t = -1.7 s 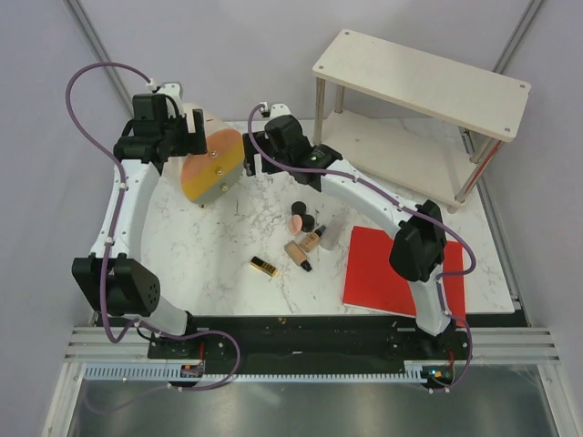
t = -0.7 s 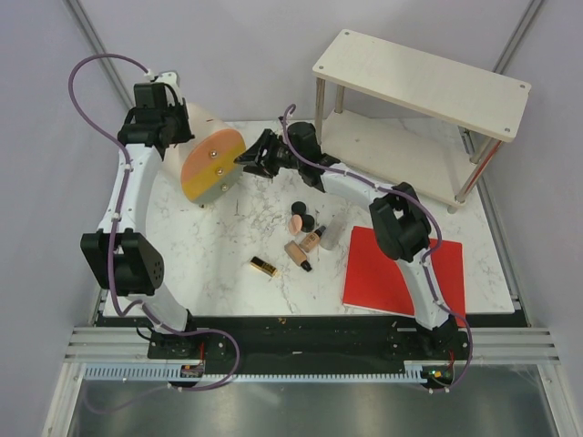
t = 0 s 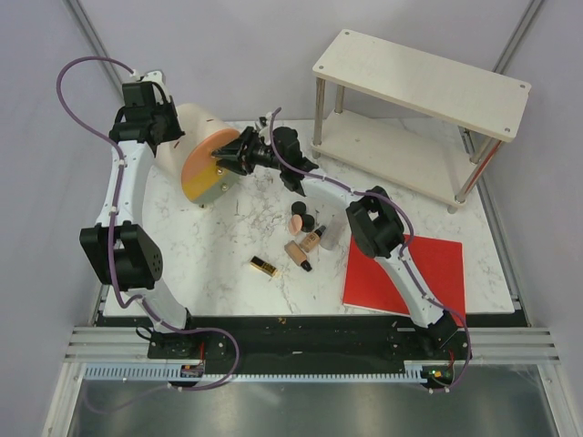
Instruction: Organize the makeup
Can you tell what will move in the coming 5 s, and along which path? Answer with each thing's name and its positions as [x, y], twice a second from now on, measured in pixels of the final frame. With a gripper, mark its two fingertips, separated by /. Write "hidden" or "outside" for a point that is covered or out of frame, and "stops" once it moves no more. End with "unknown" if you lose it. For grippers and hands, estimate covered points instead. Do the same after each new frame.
orange drawer with gold knob: [207, 152] [207, 152] [207, 153] [212, 157] [218, 162] stops
clear plastic bottle: [333, 232] [333, 232] [333, 232] [333, 232] [333, 232] [333, 232] [333, 232] [333, 232] [333, 232] [333, 232] [330, 219]
robot's right gripper: [213, 155]/[217, 164] [211, 151]/[214, 157] [213, 156]/[213, 156] [221, 160]/[221, 160] [234, 170]/[234, 170] [240, 177]/[240, 177] [237, 174]/[239, 179] [240, 175]/[244, 184] [274, 182]/[285, 192] [318, 210]/[340, 212] [328, 229]/[351, 231]

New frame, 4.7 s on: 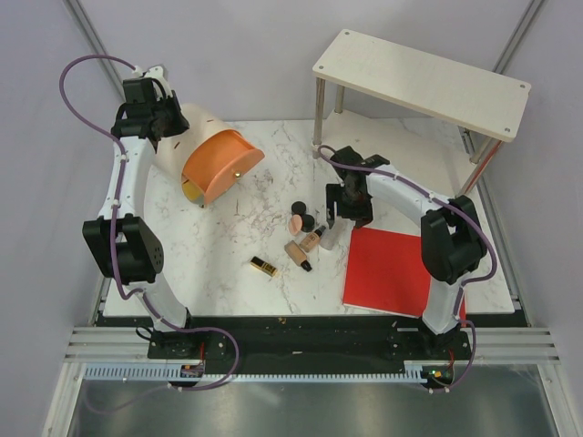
clear plastic bottle: [333, 232] [326, 207] [320, 181] [313, 156] [257, 136] [237, 136] [226, 144] [228, 146] [226, 150] [225, 151] [232, 151]
robot's right gripper: [331, 227]/[355, 228] [326, 230]/[346, 233] [332, 230]/[342, 231] [309, 158]/[320, 160] [252, 128]/[260, 133] [226, 128]/[233, 134] [221, 139]/[228, 145] [224, 140]/[232, 144] [222, 138]/[234, 143] [222, 142]/[235, 147] [235, 129]/[249, 134]

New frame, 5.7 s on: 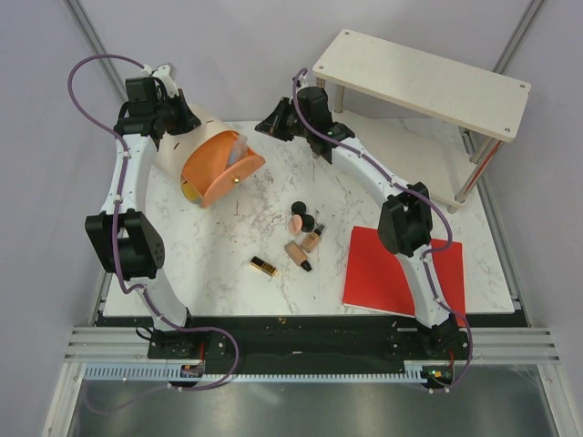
foundation pump bottle: [312, 239] [312, 239] [312, 239] [312, 239] [312, 239] [312, 239] [312, 239] [312, 239] [313, 239] [317, 239] [315, 204]
round pink makeup puff: [295, 224] [295, 224] [295, 224] [295, 224] [295, 224] [295, 224] [295, 224] [295, 224] [294, 224] [280, 226] [265, 237]
small black jar: [308, 223] [308, 223] [308, 223] [308, 223] [308, 223] [308, 223] [308, 223] [308, 223] [306, 223] [295, 224] [289, 226]
robot's right gripper: [257, 128]/[257, 128] [251, 130]/[251, 130] [245, 142]/[245, 142] [274, 131]/[274, 131] [269, 165]/[269, 165] [254, 168]/[254, 168] [261, 178]/[261, 178] [301, 212]/[313, 211] [309, 236]/[327, 235] [314, 244]/[318, 244] [319, 214]/[328, 214]

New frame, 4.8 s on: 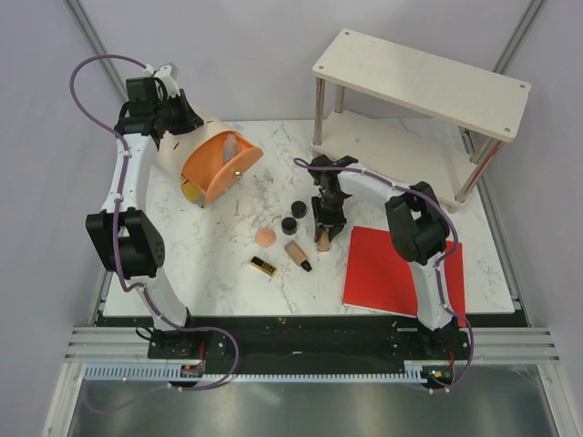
foundation pump bottle: [323, 236] [304, 164] [257, 117] [218, 129] [212, 145] [203, 164] [201, 178] stops
robot's right gripper: [319, 240]/[328, 240] [298, 167]/[307, 169] [251, 119]/[257, 123] [213, 132]/[219, 136] [211, 149]/[217, 151] [210, 150]/[220, 153] [210, 147]/[222, 151] [233, 141]/[238, 143] [270, 200]/[283, 195] [286, 247]/[298, 237] [296, 256]/[300, 253]

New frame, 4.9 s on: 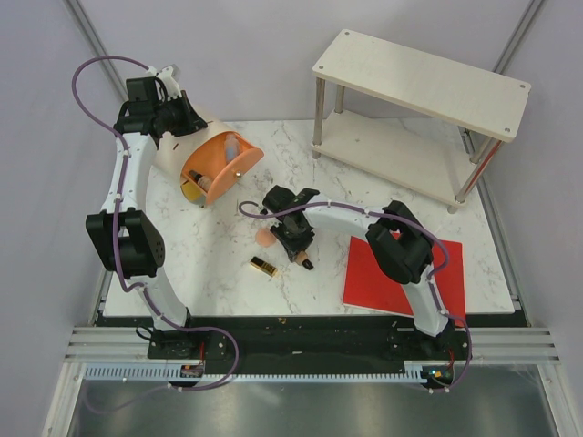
orange drawer with gold knob: [220, 166] [220, 166] [220, 166] [220, 166] [220, 166] [220, 166] [220, 166] [220, 166] [220, 166] [218, 164] [210, 158]
beige foundation tube with black cap: [300, 255] [291, 232] [263, 187] [238, 154] [228, 148] [224, 149] [219, 162] [220, 164] [220, 164] [218, 161] hidden
robot's right gripper: [296, 256]/[300, 253] [292, 242]/[299, 237] [249, 173]/[257, 168] [234, 138]/[241, 140] [219, 139]/[225, 142] [218, 140]/[225, 144] [216, 136]/[228, 141] [247, 133]/[249, 134] [257, 168]/[257, 168] [242, 167]/[242, 167] [219, 157]/[219, 157]

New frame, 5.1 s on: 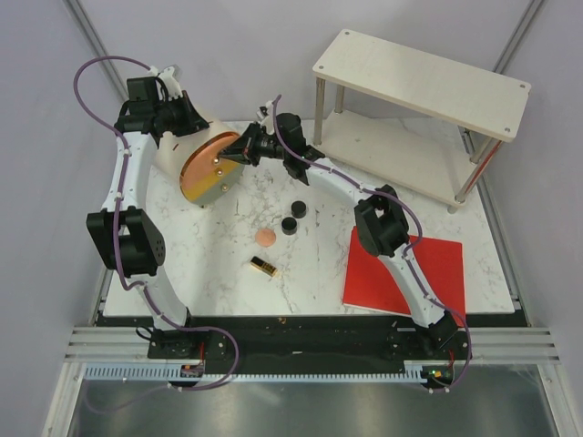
robot's right gripper: [218, 156]/[218, 156] [208, 158]/[208, 158] [220, 161]/[220, 161] [228, 167]/[228, 167] [218, 165]/[218, 165] [219, 169]/[219, 169] [223, 175]/[226, 180] [218, 164]/[221, 170] [218, 164]/[221, 171] [223, 170]/[227, 177] [220, 170]/[225, 177]

